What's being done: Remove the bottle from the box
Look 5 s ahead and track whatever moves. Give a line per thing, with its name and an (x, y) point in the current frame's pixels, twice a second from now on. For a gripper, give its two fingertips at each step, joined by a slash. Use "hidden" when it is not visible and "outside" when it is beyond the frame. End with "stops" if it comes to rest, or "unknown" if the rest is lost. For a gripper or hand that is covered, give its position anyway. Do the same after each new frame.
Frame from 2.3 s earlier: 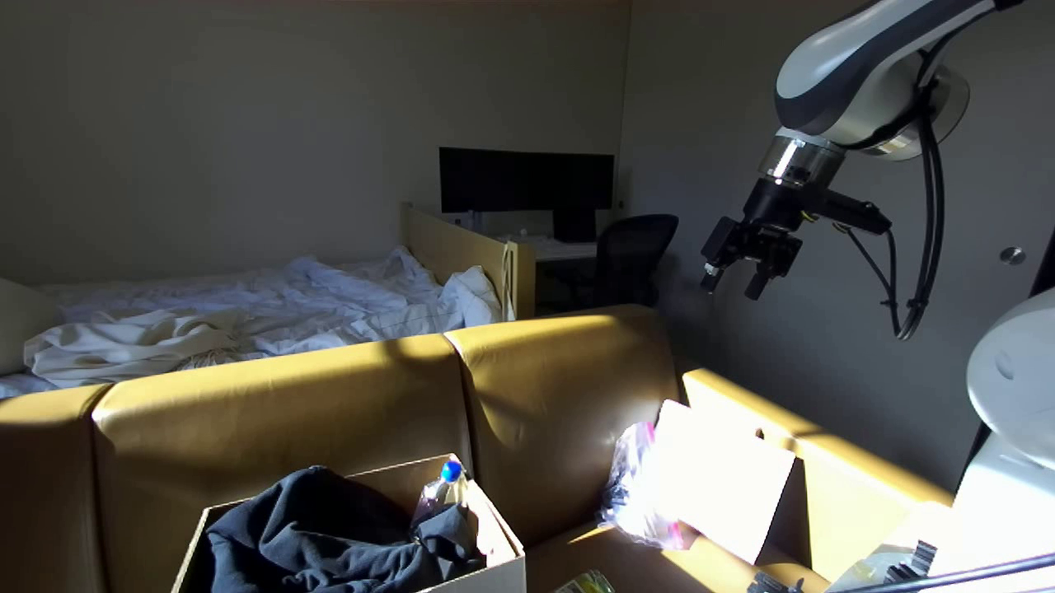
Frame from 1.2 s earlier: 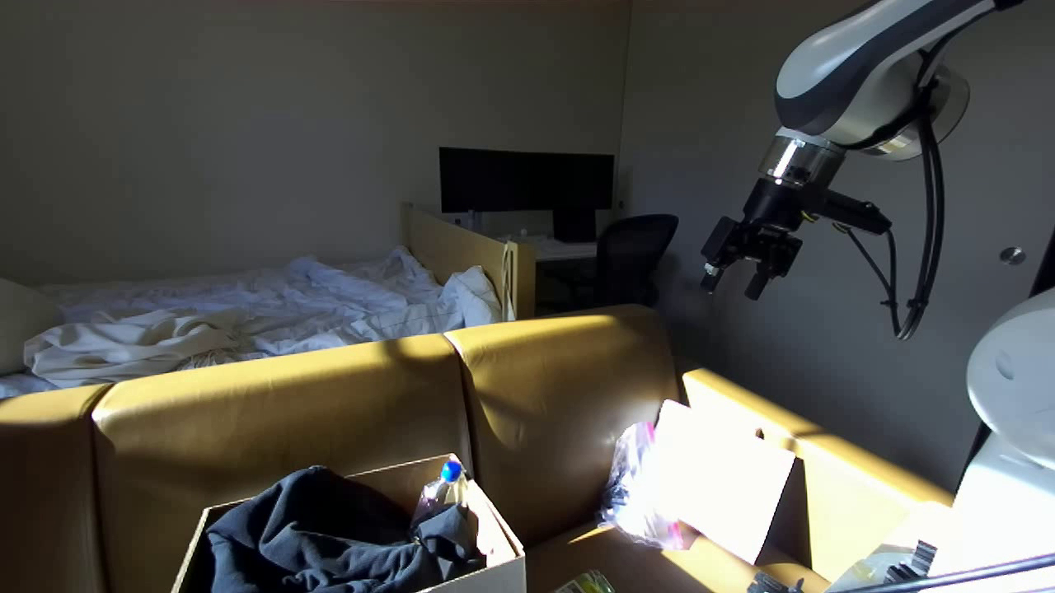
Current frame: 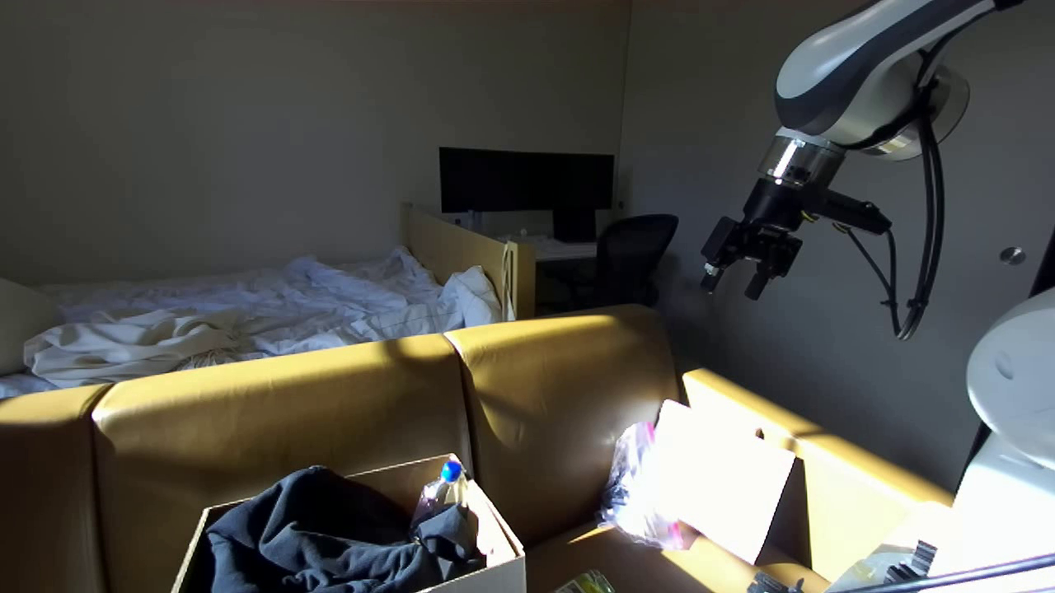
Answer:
gripper: (749, 298)/(708, 292) (727, 309)/(689, 301) (657, 336)/(622, 329) (545, 363)/(506, 361) (506, 422)/(465, 422) (463, 446)/(418, 448) (428, 439)/(380, 442) (448, 468)/(401, 470) (451, 477)/(403, 480) (462, 477)/(414, 487) (459, 480)/(425, 489)

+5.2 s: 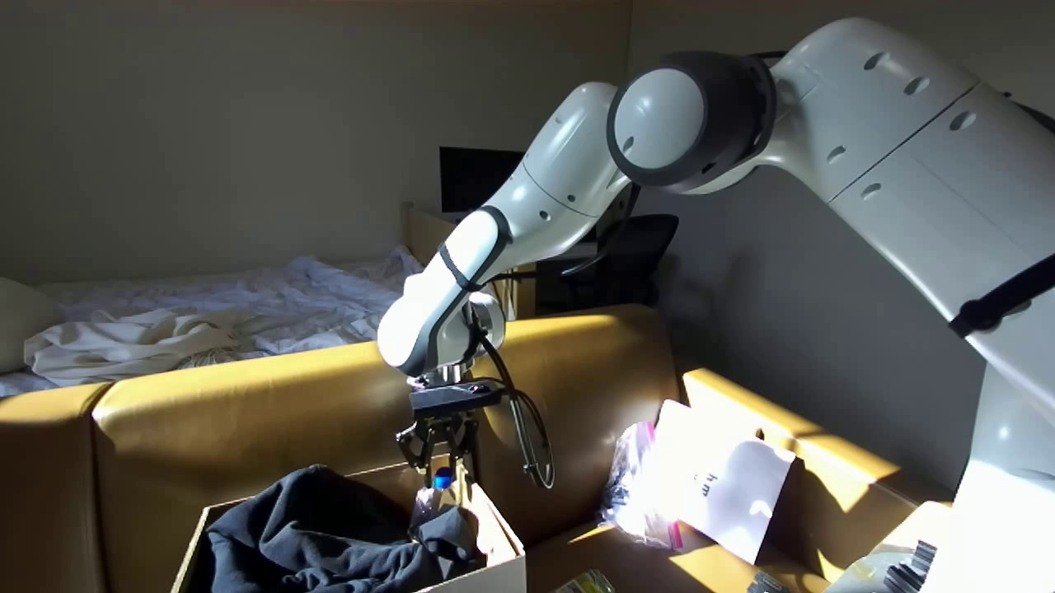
clear water bottle with blue cap: (429, 514) (429, 516) (431, 515) (437, 513) (438, 512) (448, 476) (445, 451) (482, 361) (544, 322) (613, 286) (678, 253)
gripper: (453, 478)/(429, 485) (455, 482)/(436, 487) (457, 480)/(439, 486) (458, 476)/(440, 482) (456, 474)/(438, 480) (468, 441)/(450, 445) (458, 411)/(440, 416) (494, 315)/(478, 317) (550, 282)/(535, 286) (619, 248)/(604, 254) (704, 198)/(688, 202)

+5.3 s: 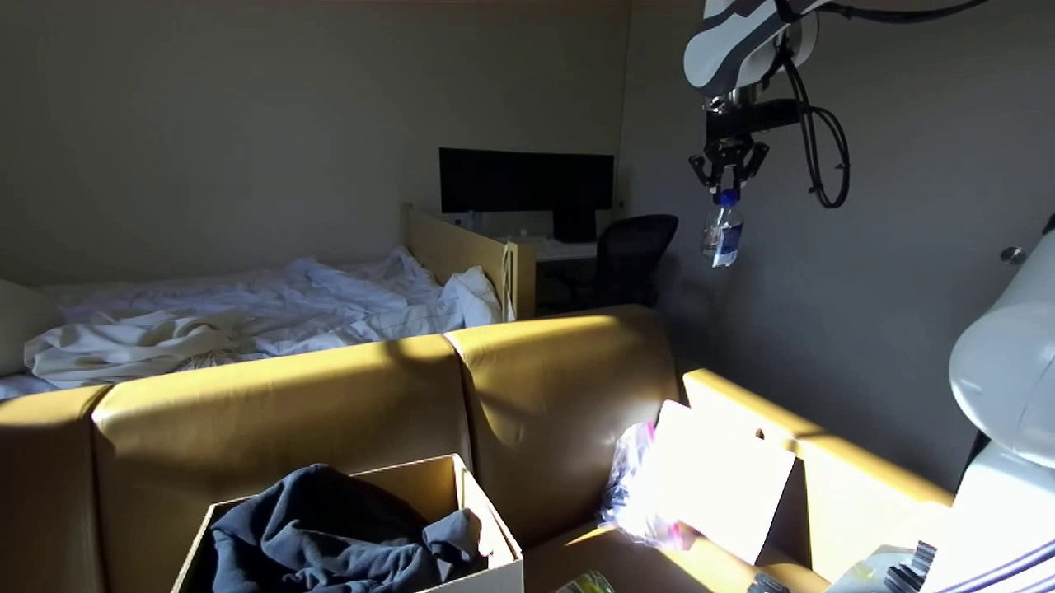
clear water bottle with blue cap: (722, 231) (738, 241) (754, 251) (771, 279) (783, 309) (781, 336) (781, 357) (783, 367) (786, 378) stops
gripper: (735, 198)/(719, 202) (736, 210)/(720, 213) (766, 222)/(748, 222) (796, 243)/(778, 243) (795, 281)/(778, 279) (794, 312)/(778, 309) (798, 330)/(782, 327) (805, 343)/(789, 339) (802, 350)/(787, 347) (809, 353)/(781, 346) (799, 319)/(758, 308)

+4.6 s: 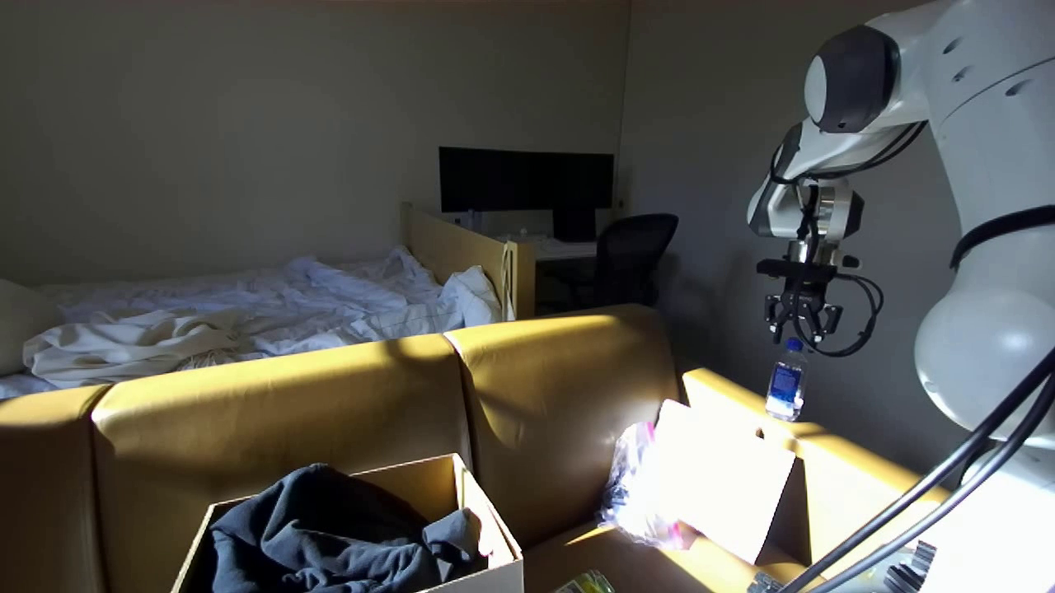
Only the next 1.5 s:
gripper: (811, 352)/(779, 345) (788, 303)/(747, 293) (718, 250)/(671, 243) (684, 256)/(632, 259)

